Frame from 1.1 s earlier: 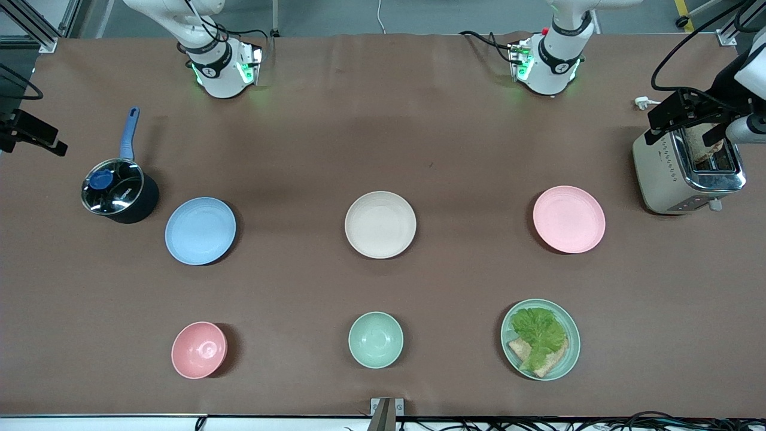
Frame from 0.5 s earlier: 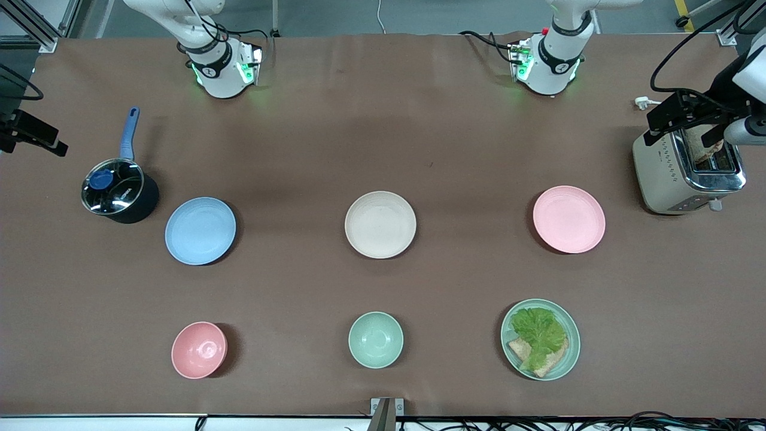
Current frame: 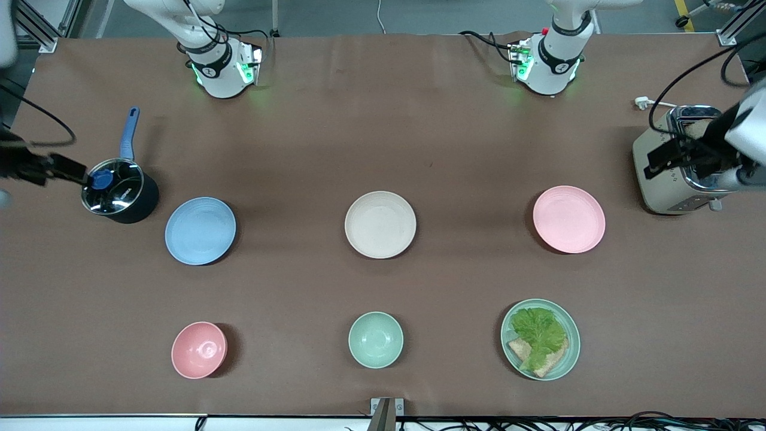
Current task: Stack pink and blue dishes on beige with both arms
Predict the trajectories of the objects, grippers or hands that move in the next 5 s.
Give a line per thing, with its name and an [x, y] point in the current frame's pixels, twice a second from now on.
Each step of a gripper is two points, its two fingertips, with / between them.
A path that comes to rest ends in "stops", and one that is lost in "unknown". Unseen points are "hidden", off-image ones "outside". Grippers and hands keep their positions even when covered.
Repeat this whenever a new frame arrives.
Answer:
blue plate: [200, 231] [200, 231] [200, 231] [200, 231] [201, 230] [201, 228] [194, 225] [236, 225] [277, 226] [318, 228] [358, 230]
pink plate: [569, 219] [569, 219] [569, 219] [568, 219] [567, 219] [547, 210] [479, 184] [402, 196] [386, 206] [385, 215] [383, 223]
robot's left gripper: [648, 176]/[694, 176] [633, 205]/[668, 209] [598, 220]/[628, 224] [590, 224]/[608, 227] [597, 224]/[599, 225] [595, 217]/[597, 218] [516, 192]/[518, 193] [428, 199]/[429, 199] [416, 229]/[419, 229] [406, 228]/[427, 230] [456, 218]/[493, 218]
robot's right gripper: [49, 183]/[92, 185] [116, 223]/[148, 221] [139, 233]/[166, 230] [161, 229]/[179, 228] [174, 227]/[180, 226] [163, 225]/[164, 225] [159, 217]/[161, 217] [204, 213]/[206, 214] [235, 217]/[237, 217] [288, 216]/[289, 216] [325, 221]/[327, 221]

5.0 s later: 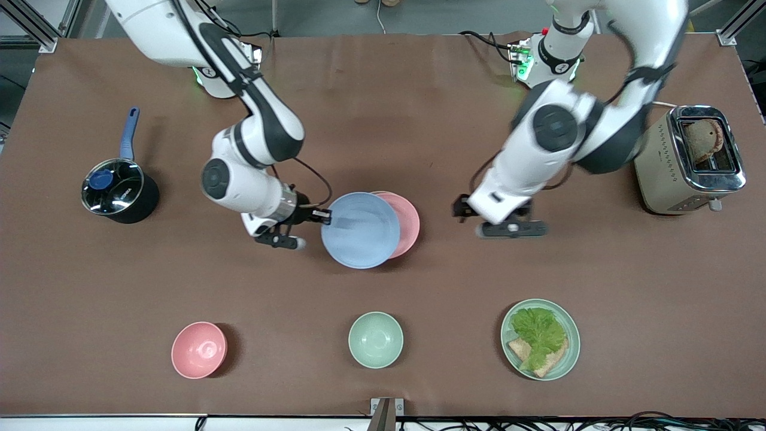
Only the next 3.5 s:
blue plate: [360, 230] [369, 227] [378, 224] stops
robot's left gripper: [461, 218]/[498, 218] [567, 225]/[611, 225] [663, 183]/[717, 184] [680, 158]/[736, 159] [674, 155]/[727, 152] [677, 151]/[729, 149] [682, 145]/[733, 143] [679, 144]/[731, 143]
robot's right gripper: [327, 221]/[329, 221] [348, 216]/[350, 216] [345, 211]/[354, 212] [286, 211]/[316, 213] [152, 189]/[191, 194] [35, 161]/[81, 166] [20, 145]/[68, 150] [21, 145]/[70, 148]

